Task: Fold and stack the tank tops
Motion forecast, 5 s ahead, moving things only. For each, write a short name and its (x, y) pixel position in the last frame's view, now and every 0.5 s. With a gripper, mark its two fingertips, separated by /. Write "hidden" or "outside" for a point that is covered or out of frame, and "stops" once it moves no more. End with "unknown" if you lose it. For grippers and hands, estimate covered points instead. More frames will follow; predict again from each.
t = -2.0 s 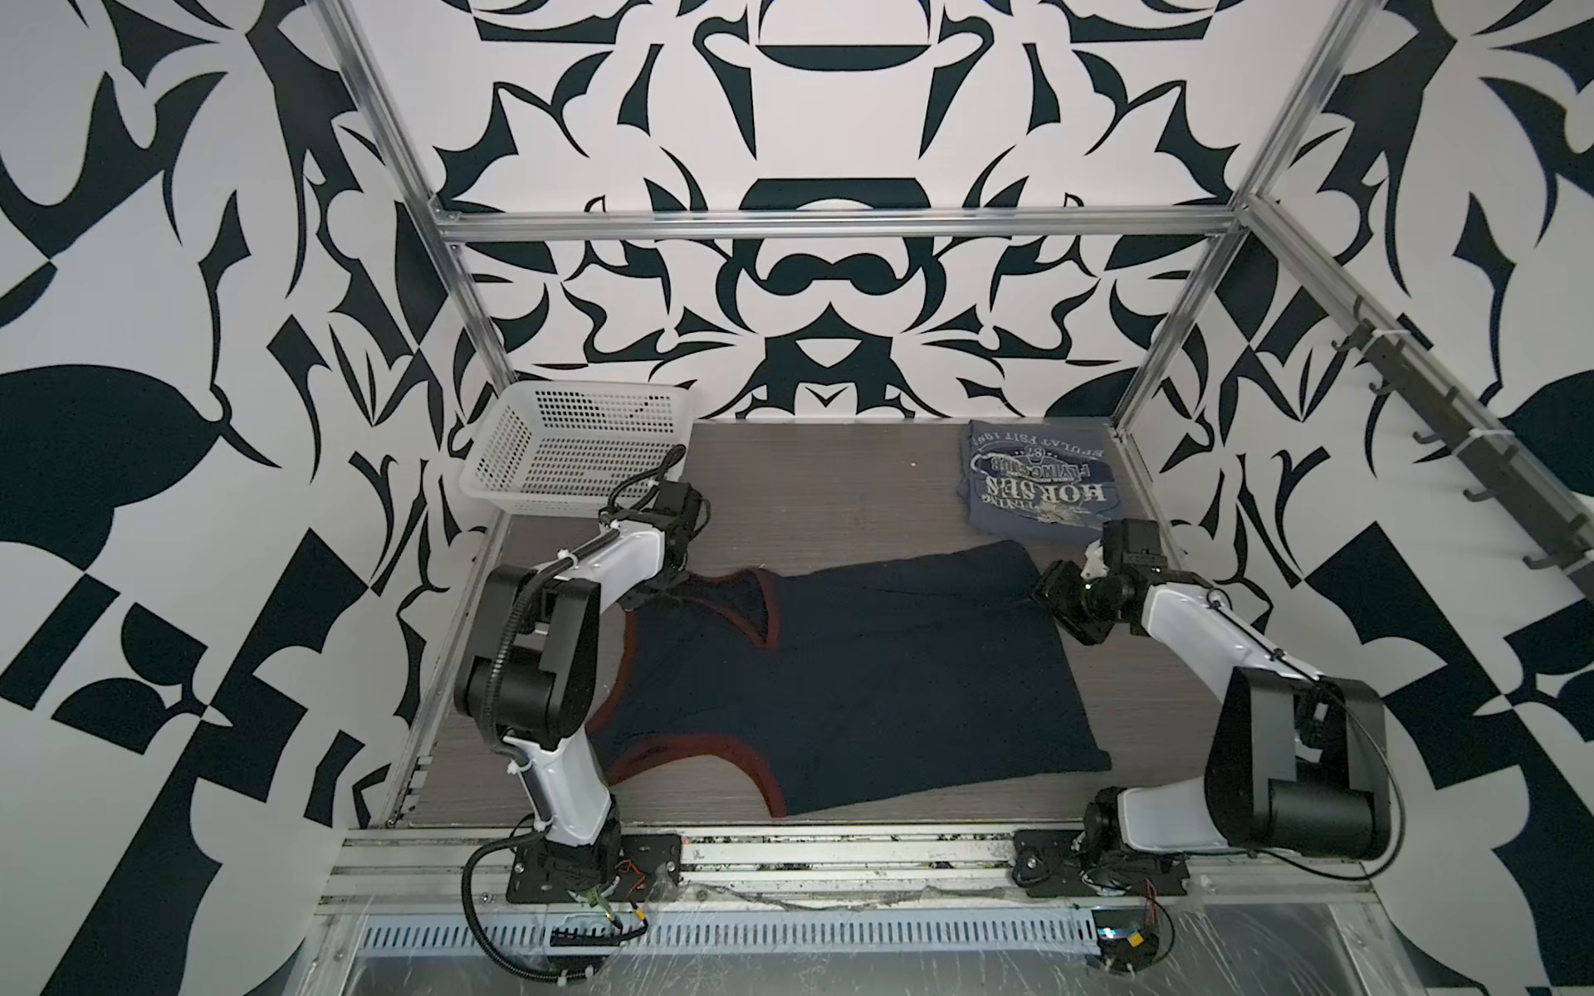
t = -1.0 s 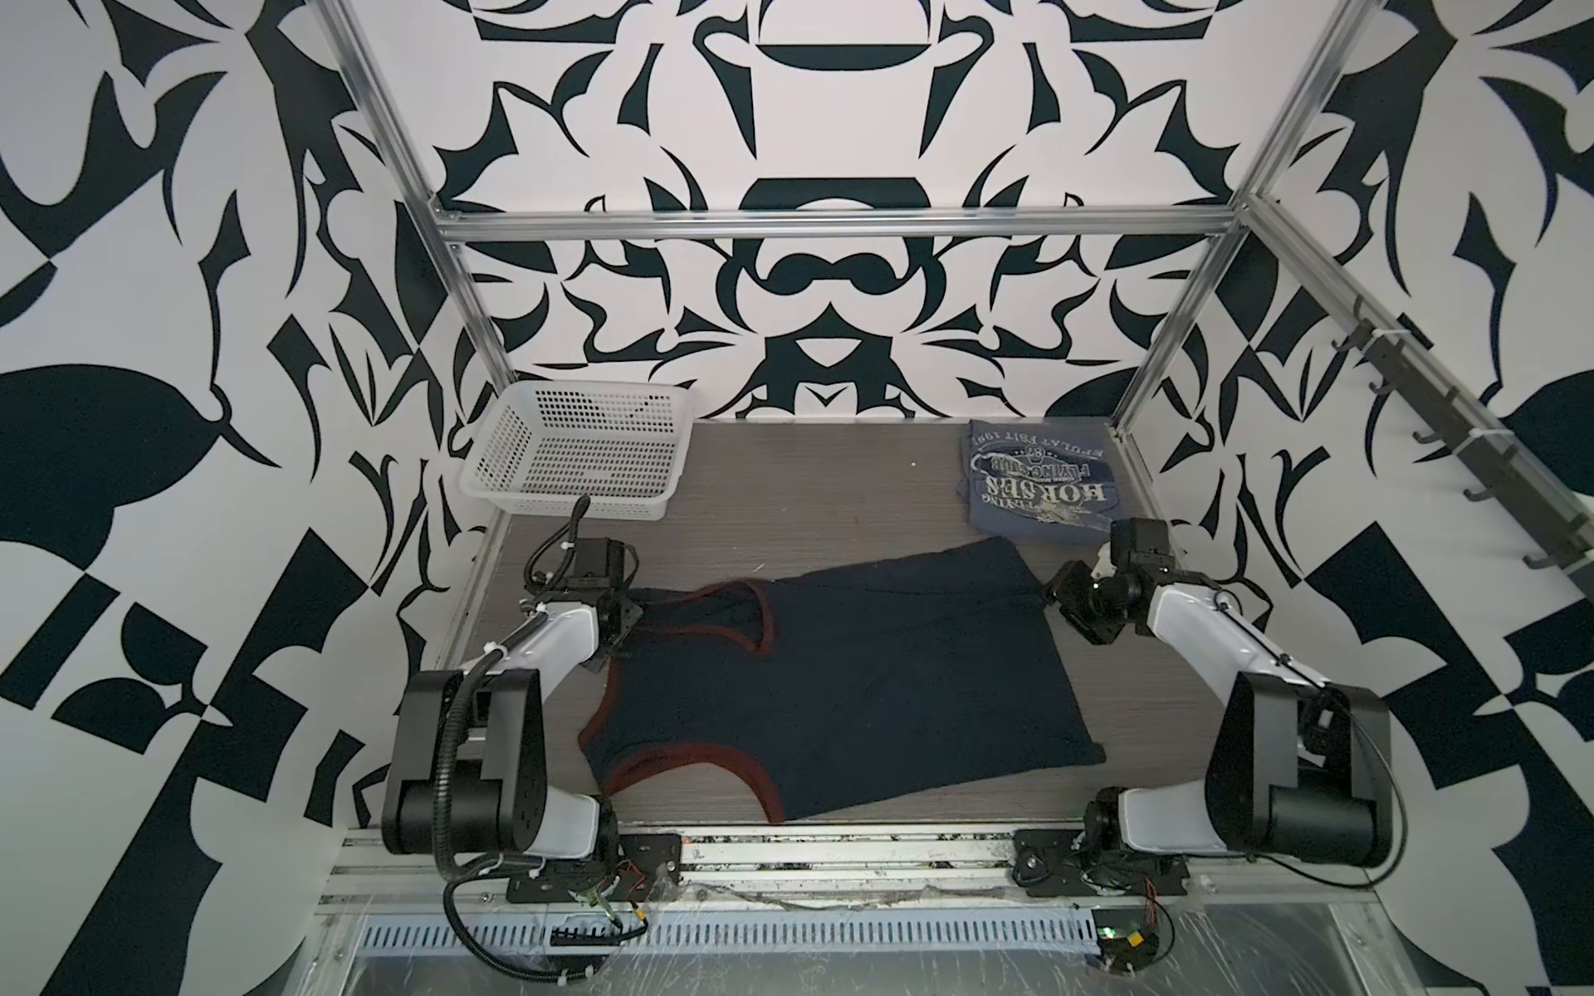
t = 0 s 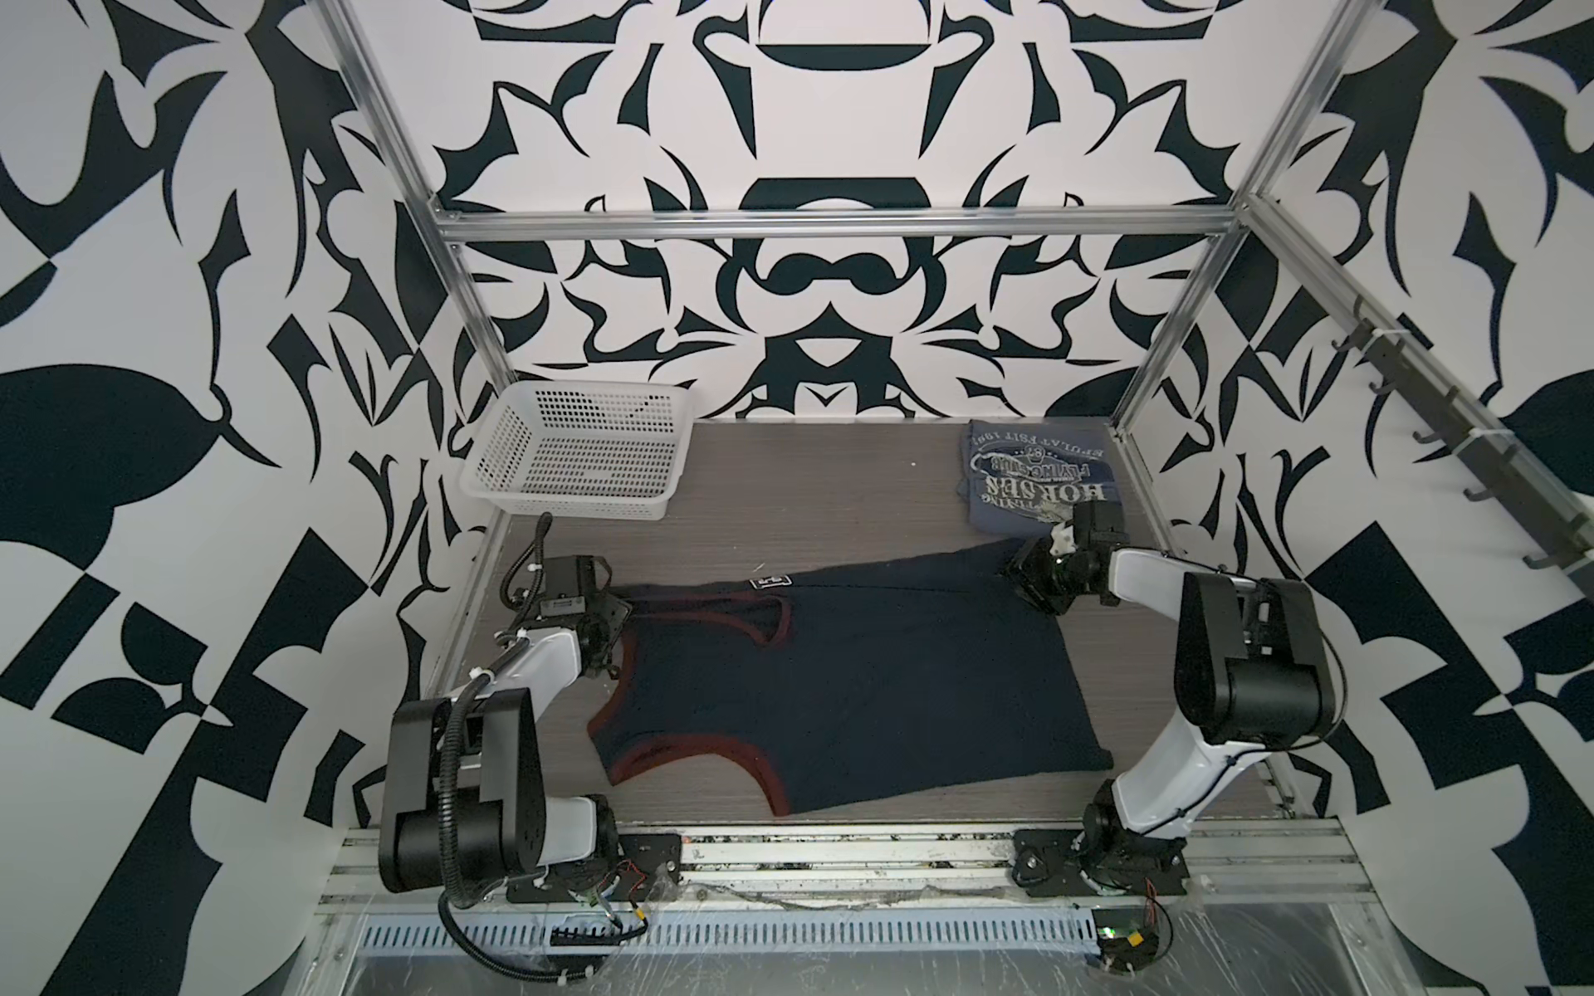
robot's left gripper: (589, 651)/(609, 613) (588, 658)/(620, 603) (598, 666)/(623, 608) (588, 663)/(616, 603) (643, 612)/(675, 577) (623, 607)/(653, 572) (652, 601)/(696, 568) (751, 613)/(792, 596) (752, 595)/(796, 584) (770, 567)/(819, 557) (738, 659)/(792, 640)
robot's right gripper: (1001, 570)/(1019, 591) (992, 580)/(1014, 600) (985, 576)/(1010, 595) (871, 573)/(899, 579) (765, 609)/(791, 606) (765, 652)/(792, 642) (896, 580)/(928, 583) (964, 575)/(991, 589) (1002, 580)/(1025, 600) (1024, 579)/(1050, 603) (1044, 650)/(1081, 683)

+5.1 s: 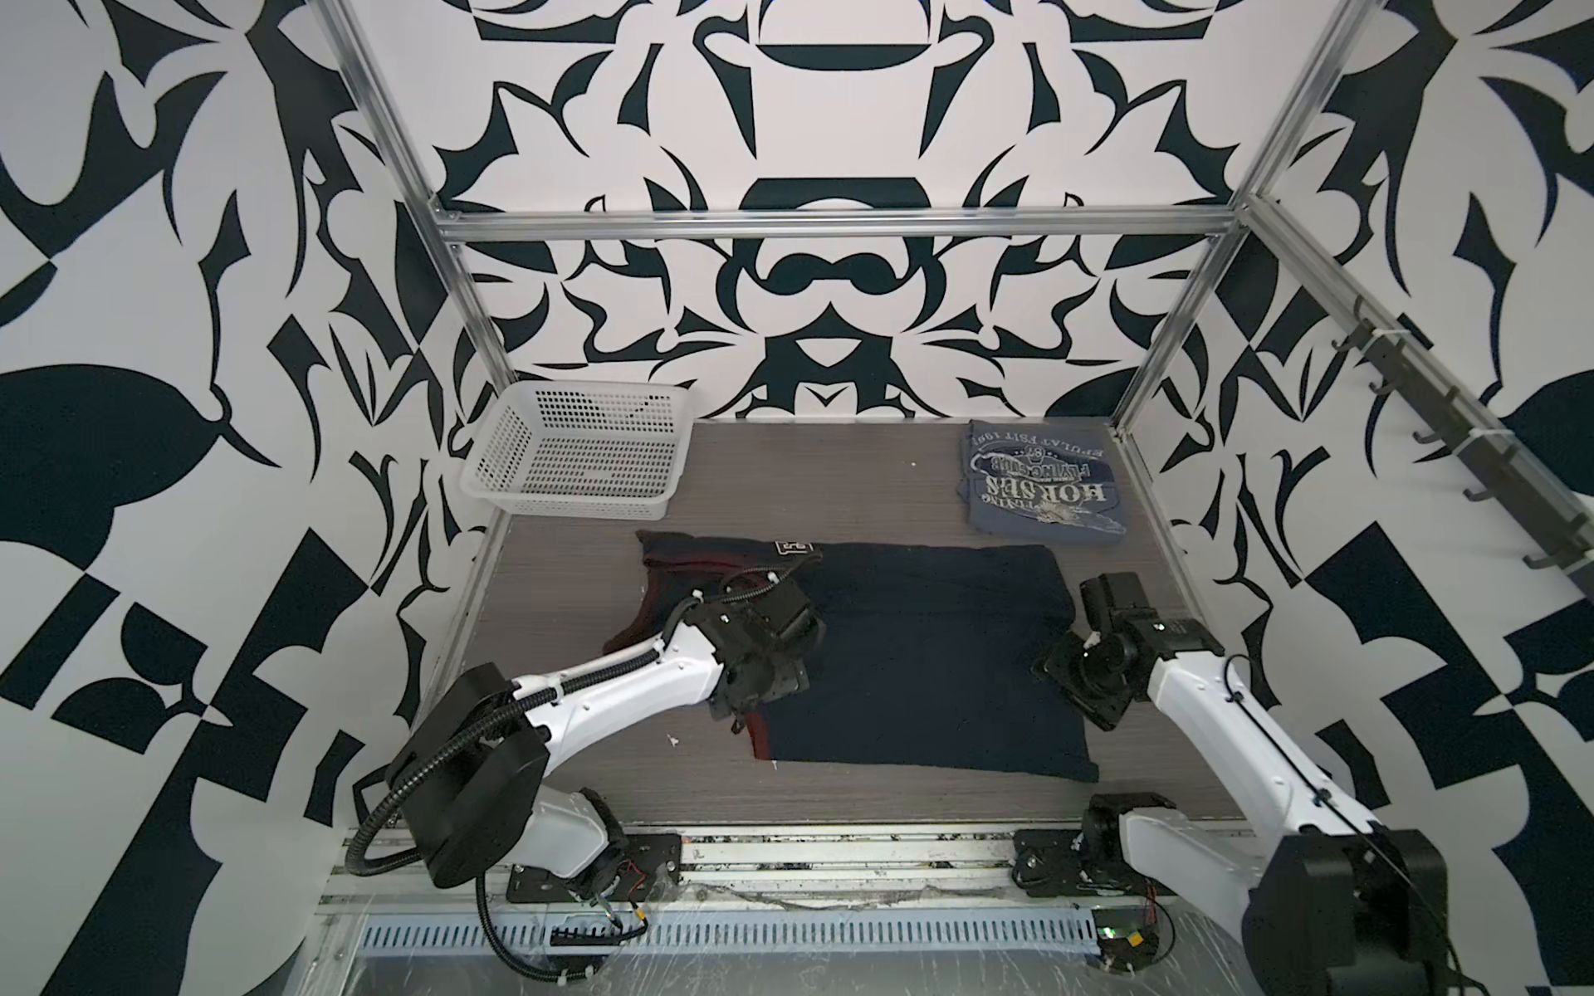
navy tank top with red trim: (859, 652) (859, 652) (855, 645) (850, 632) (849, 627) (849, 627) (851, 634) (855, 646) (859, 642) (852, 625) (852, 620)
robot's left gripper: (736, 690)/(790, 672) (747, 746)/(787, 731) (773, 725)/(785, 720) (772, 663)/(777, 660) (773, 668)/(777, 666) (773, 668)/(776, 666) (774, 670)/(777, 669) (784, 717)/(788, 715) (801, 685)/(807, 682) (793, 638)/(802, 633) (777, 623)/(798, 609)
robot's right gripper: (1037, 671)/(1076, 704) (1045, 717)/(1085, 752) (1026, 732)/(1061, 760) (1004, 652)/(1043, 675) (1040, 708)/(1068, 728) (1037, 703)/(1059, 719) (1051, 710)/(1052, 710) (1084, 720)/(1084, 720) (1087, 692)/(1087, 692) (1074, 628)/(1074, 628) (1073, 613)/(1078, 617)

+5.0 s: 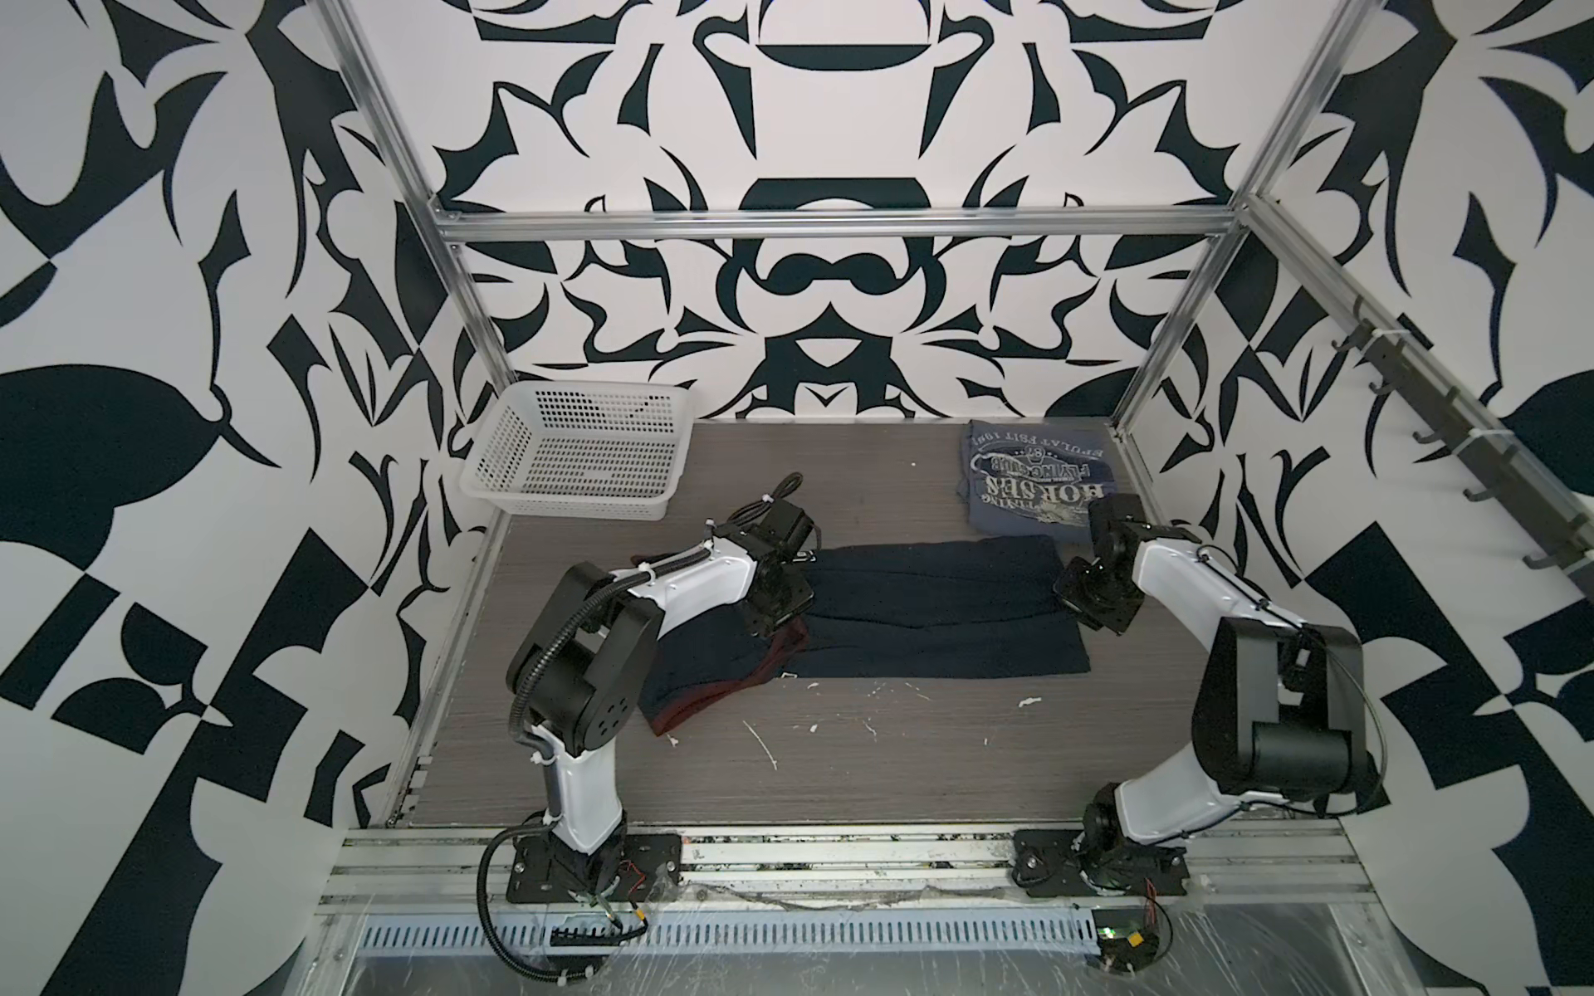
robot's left gripper: (777, 623)/(798, 609) (751, 604)/(788, 585) (776, 604)/(816, 595) (782, 604)/(802, 599) (782, 601)/(794, 598) (784, 604)/(791, 603) (803, 601)/(804, 601) (792, 607)/(810, 602) (799, 608)/(799, 608) (795, 598)/(804, 595) (806, 623)/(822, 619)
robot's right gripper: (1073, 613)/(1078, 617) (1072, 586)/(1093, 600) (1057, 604)/(1079, 617) (1052, 605)/(1073, 618) (1039, 594)/(1067, 614) (1057, 611)/(1061, 614) (1081, 608)/(1081, 608) (1085, 613)/(1085, 613) (1076, 606)/(1076, 606) stops

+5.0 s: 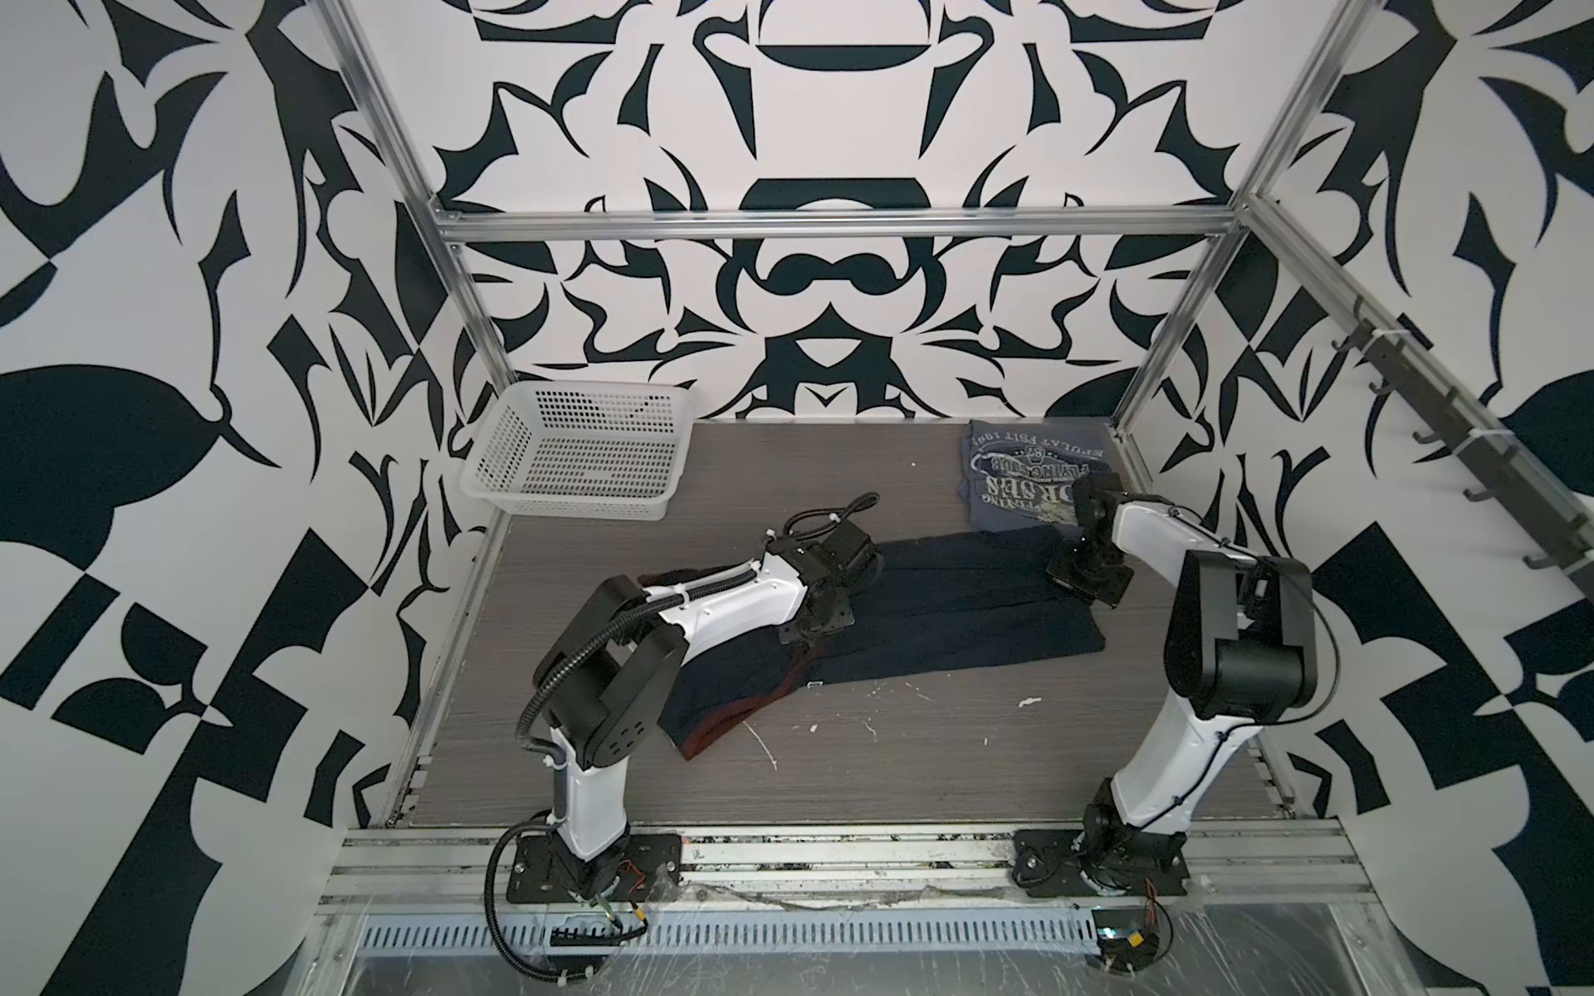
robot's left gripper: (806, 623)/(822, 619) (809, 610)/(809, 610) (800, 607)/(803, 606) (750, 635)/(793, 621) (660, 754)/(702, 727) (688, 737)/(704, 726) (674, 687)/(675, 686) (650, 685)/(652, 681) (630, 686)/(639, 669) (622, 673)/(658, 626) (703, 695)/(737, 669)
robot's right gripper: (1077, 599)/(1077, 599) (1078, 593)/(1078, 594) (1067, 583)/(1074, 587) (1042, 552)/(1091, 572) (1003, 595)/(1056, 611) (999, 597)/(1052, 613) (1012, 591)/(1064, 607) (1017, 605)/(1064, 623) (1022, 600)/(1069, 618) (1024, 568)/(1084, 591) (983, 563)/(1031, 577)

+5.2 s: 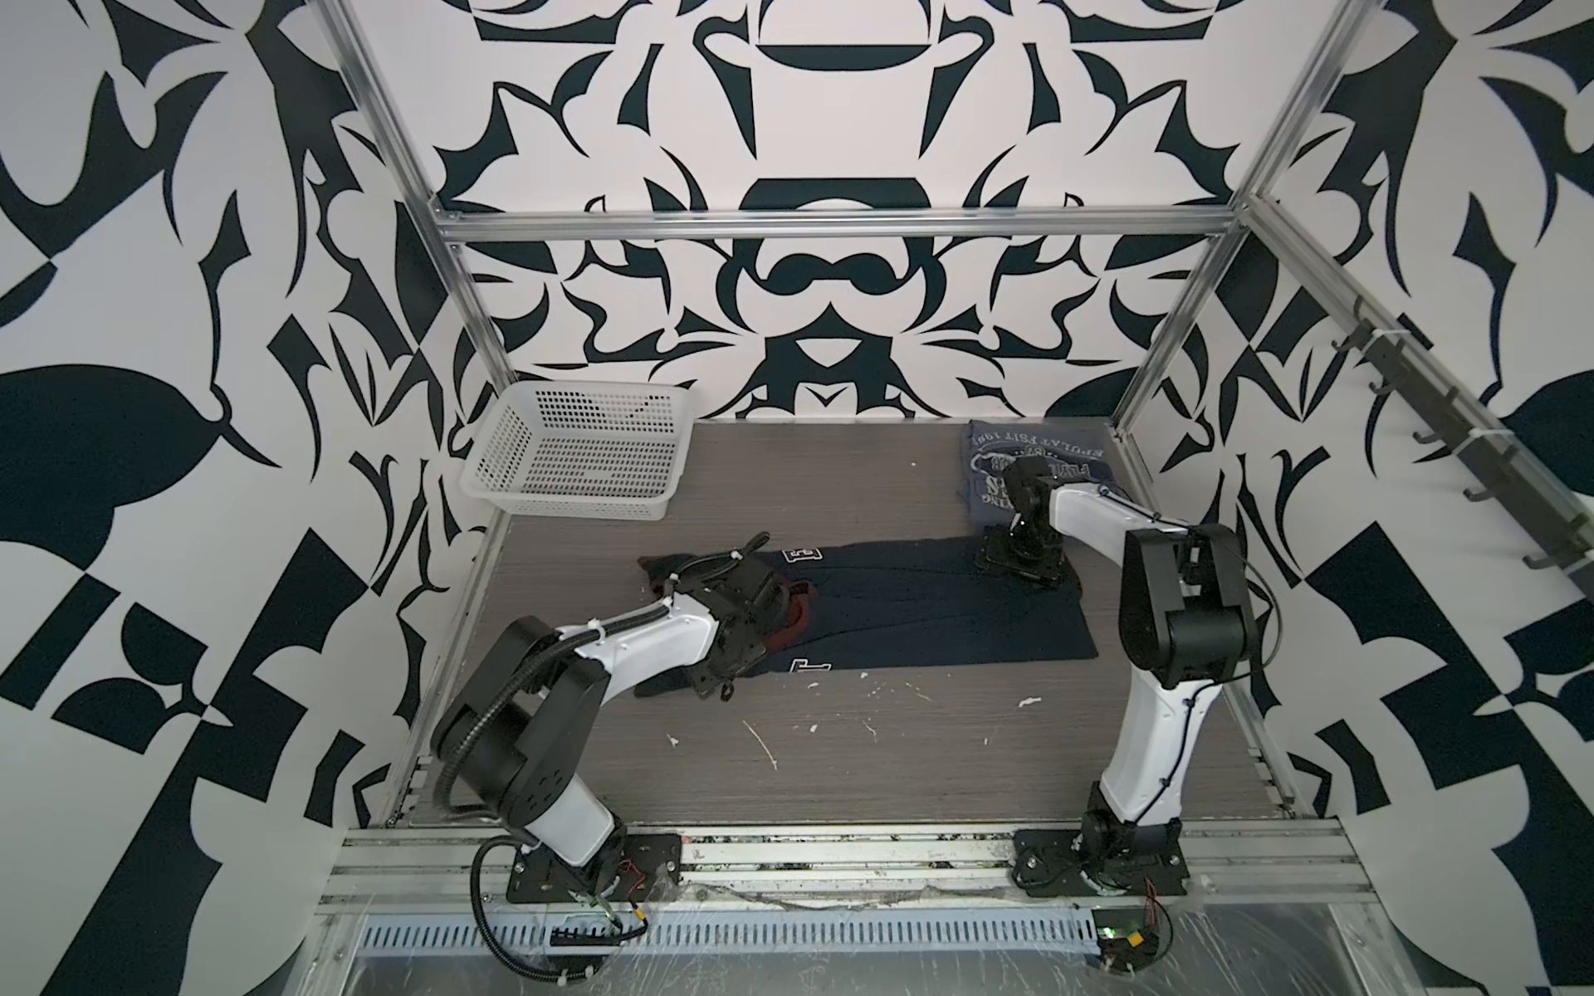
navy tank top with red trim: (864, 608) (897, 613) (892, 618) (892, 625) (889, 625) (879, 618) (874, 618) stops
robot's left gripper: (707, 678)/(740, 655) (736, 603)/(770, 590) (737, 515)/(774, 511) (745, 511)/(783, 504) (751, 513)/(784, 505) (755, 481)/(786, 473) (763, 462)/(804, 450) (737, 566)/(790, 547) (797, 762)/(846, 754) (841, 801)/(874, 797) (849, 795)/(852, 795)
robot's right gripper: (986, 573)/(1032, 587) (986, 651)/(1036, 669) (940, 701)/(992, 720) (962, 666)/(1014, 686) (961, 707)/(1015, 732) (947, 721)/(987, 763) (900, 717)/(950, 750) (974, 665)/(1028, 693) (981, 708)/(1027, 727) (982, 739)/(1020, 754) (978, 762)/(979, 762)

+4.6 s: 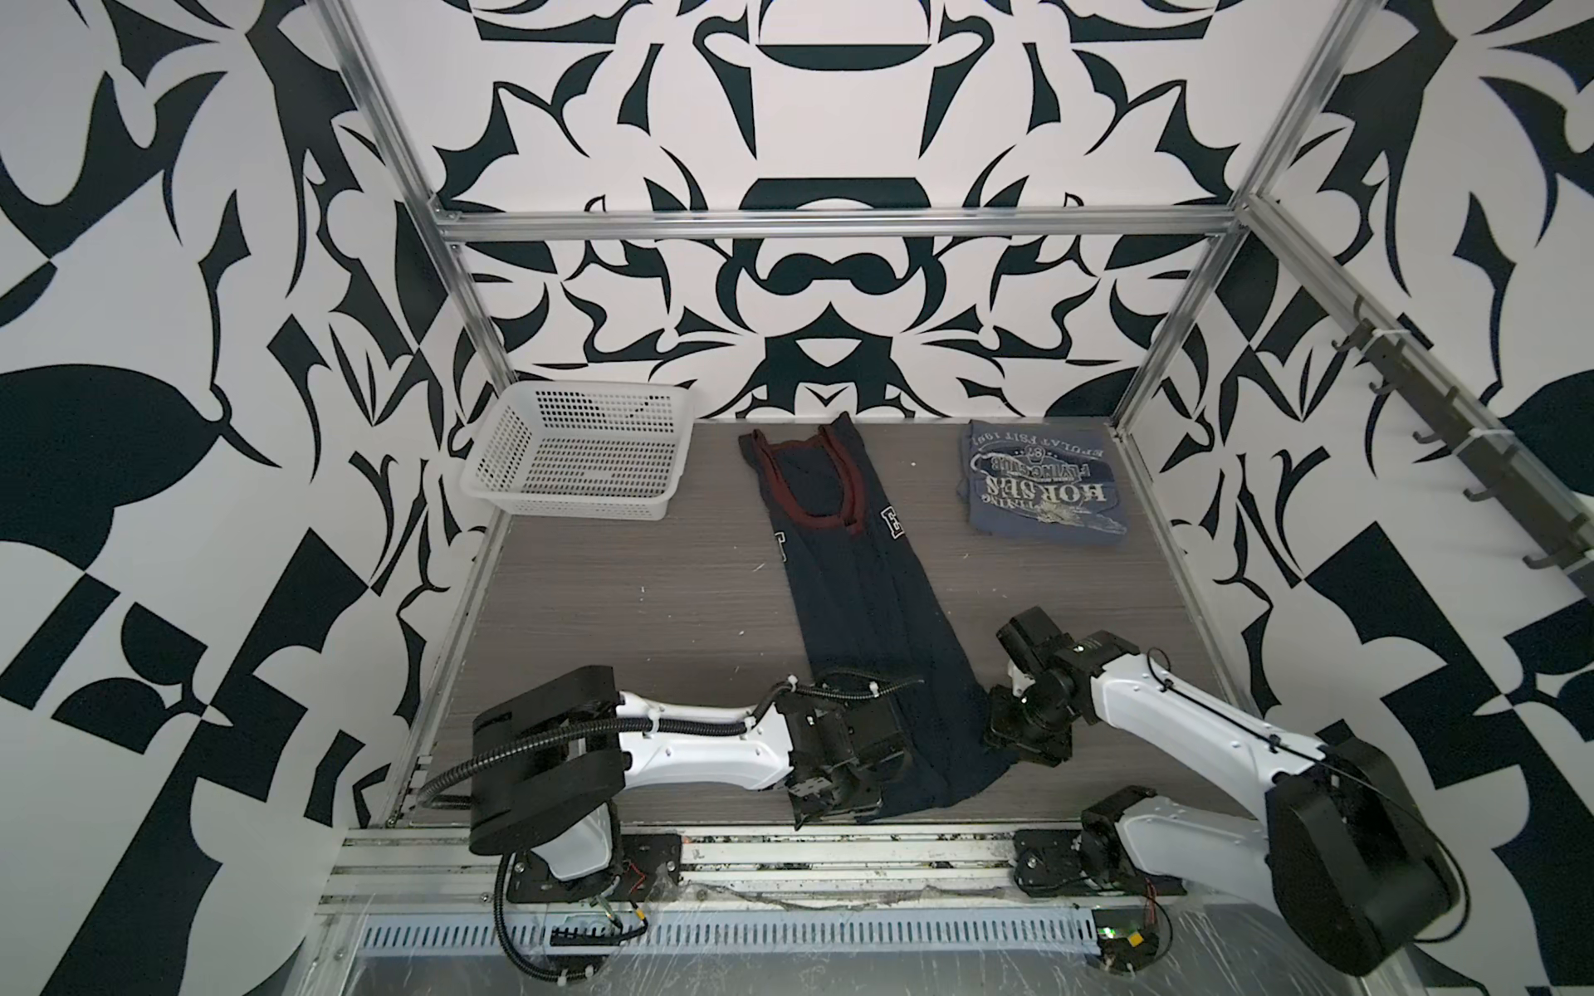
navy tank top with red trim: (874, 618) (863, 611) (848, 569) (844, 538) (843, 527) (842, 525) (842, 525) (842, 525) (848, 547) (858, 580) (860, 597)
robot's left gripper: (845, 802)/(872, 799) (847, 787)/(847, 787) (804, 674)/(804, 674) (791, 536)/(791, 536) (771, 522)/(777, 519) (739, 534)/(781, 512) (768, 634)/(809, 612) (790, 628)/(816, 611) (804, 624)/(806, 623) (815, 653)/(817, 652) (782, 581)/(785, 578)
robot's right gripper: (980, 743)/(1012, 755) (975, 763)/(975, 763) (937, 647)/(938, 647) (897, 527)/(898, 527) (875, 501)/(881, 503) (882, 496)/(926, 507) (912, 596)/(949, 609) (909, 585)/(931, 594) (926, 606)/(926, 606) (953, 635)/(954, 635) (927, 548)/(928, 548)

